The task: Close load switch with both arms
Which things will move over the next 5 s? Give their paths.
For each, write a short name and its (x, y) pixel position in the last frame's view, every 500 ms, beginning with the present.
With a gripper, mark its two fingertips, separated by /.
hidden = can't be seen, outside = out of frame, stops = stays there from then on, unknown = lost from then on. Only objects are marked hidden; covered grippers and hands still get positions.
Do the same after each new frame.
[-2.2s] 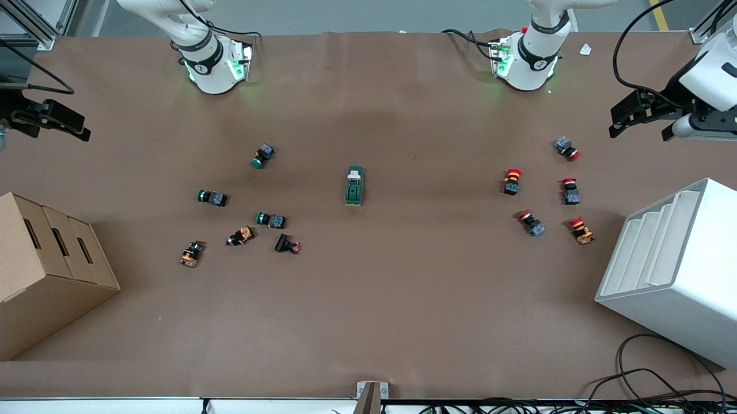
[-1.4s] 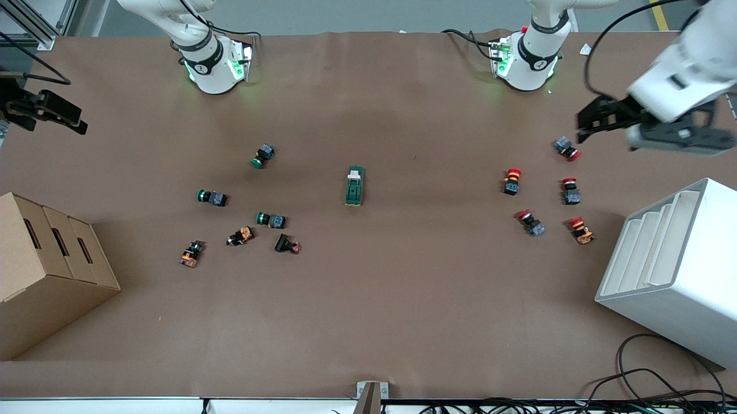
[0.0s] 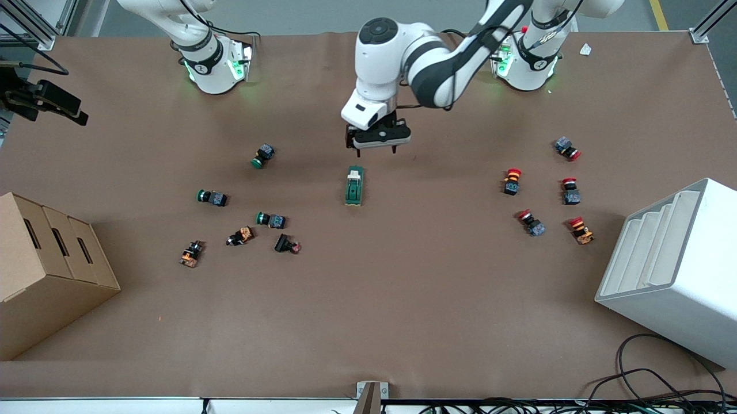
robot's left gripper: (358, 155)/(391, 152) (349, 162)/(378, 157) (346, 165)/(374, 164) (344, 167)/(371, 168) (345, 174)/(372, 176) stops
robot's right gripper: (39, 117)/(85, 121) (39, 117)/(86, 121) (50, 127)/(95, 131) (100, 157)/(141, 165) (196, 172)/(229, 186) (278, 172)/(305, 189) (325, 171)/(351, 185) (348, 169)/(371, 183) (351, 172)/(374, 186) stops

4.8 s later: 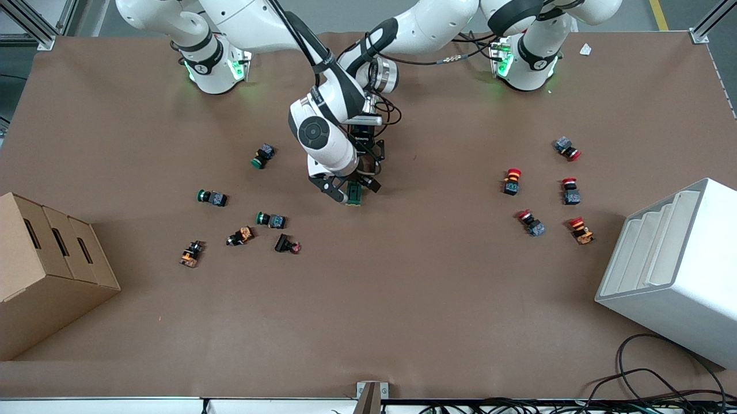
robot's left gripper: (346, 173)/(373, 174) (346, 172)/(373, 174) (346, 172)/(374, 174) (346, 172)/(374, 174) (346, 172)/(374, 174) (347, 172)/(374, 172) (341, 172)/(370, 169) (351, 201)/(382, 191) (406, 221)/(445, 209) (511, 217)/(559, 212) (572, 169)/(624, 169)
robot's right gripper: (353, 172)/(374, 188) (354, 174)/(375, 191) (356, 193)/(376, 211) (355, 198)/(377, 214) (347, 209)/(369, 224) (293, 221)/(319, 233) (197, 218)/(230, 222) (127, 190)/(166, 194) (77, 165)/(119, 168) (75, 161)/(118, 163) (73, 148)/(118, 149)

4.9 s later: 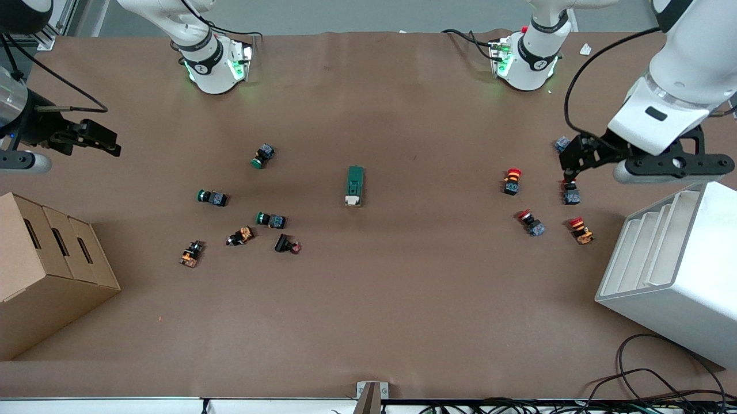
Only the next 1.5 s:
robot's left gripper: (568, 181)/(621, 180) (605, 143)/(658, 146) (600, 117)/(650, 120) (614, 119)/(663, 121)
robot's right gripper: (73, 151)/(118, 152) (70, 134)/(115, 134) (64, 129)/(110, 129) (49, 127)/(97, 128)

